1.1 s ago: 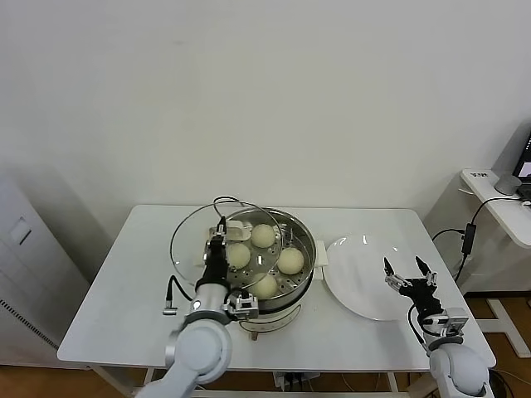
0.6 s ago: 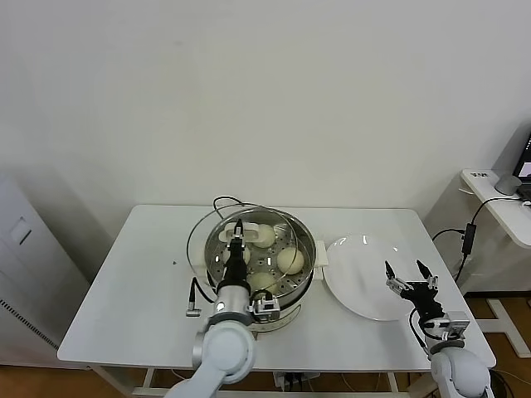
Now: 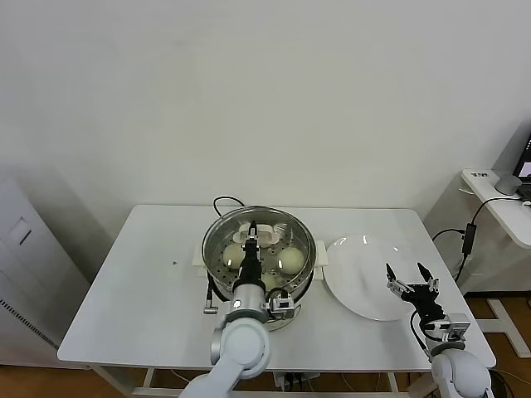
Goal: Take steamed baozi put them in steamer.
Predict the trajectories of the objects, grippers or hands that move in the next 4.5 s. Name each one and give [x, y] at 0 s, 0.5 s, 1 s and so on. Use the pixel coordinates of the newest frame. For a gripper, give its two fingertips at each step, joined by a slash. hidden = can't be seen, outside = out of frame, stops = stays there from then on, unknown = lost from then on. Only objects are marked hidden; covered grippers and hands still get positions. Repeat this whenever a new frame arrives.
robot's left gripper: [251, 222]/[251, 224] [256, 225]/[256, 227] [254, 228]/[254, 230] [250, 230]/[252, 239] [249, 225]/[266, 251] [170, 197]/[205, 211] [128, 228]/[161, 232] [127, 253]/[158, 255] stops

